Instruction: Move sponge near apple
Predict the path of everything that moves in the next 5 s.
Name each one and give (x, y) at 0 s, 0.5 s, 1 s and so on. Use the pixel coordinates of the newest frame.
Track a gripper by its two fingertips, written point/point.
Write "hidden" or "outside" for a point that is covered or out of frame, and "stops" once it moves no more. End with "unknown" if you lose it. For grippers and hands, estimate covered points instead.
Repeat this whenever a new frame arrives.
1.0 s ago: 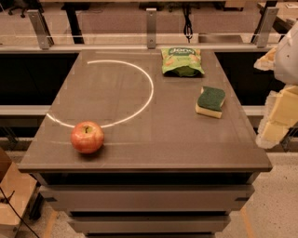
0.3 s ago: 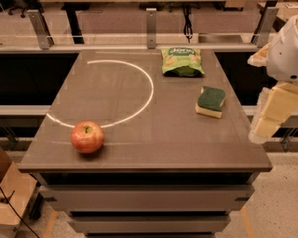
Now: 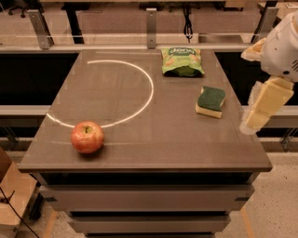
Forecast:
green and yellow sponge: (210, 102) (210, 102) (210, 102) (210, 102) (210, 102) (210, 102) (210, 102) (210, 102) (210, 101) (204, 95) (191, 81)
robot gripper: (245, 130)/(243, 56) (237, 119)/(240, 52) (230, 112)/(236, 52) (225, 110)/(233, 56) (220, 108)/(231, 59) (216, 108)/(227, 64) (211, 112)/(222, 72) (207, 117)/(217, 80) (203, 115)/(211, 86) (197, 107)/(204, 79) (185, 95)/(191, 61)

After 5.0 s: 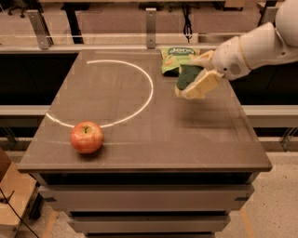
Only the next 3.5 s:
green and yellow sponge: (191, 81) (190, 81) (175, 91) (154, 106) (134, 126) (119, 142) (120, 142) (121, 139)
robot gripper: (185, 95)/(191, 61) (184, 94)/(190, 61) (170, 106)/(172, 73) (151, 122)/(148, 89) (132, 142)/(126, 109) (119, 158)/(110, 124) (120, 159)/(111, 124) (121, 156)/(112, 122)

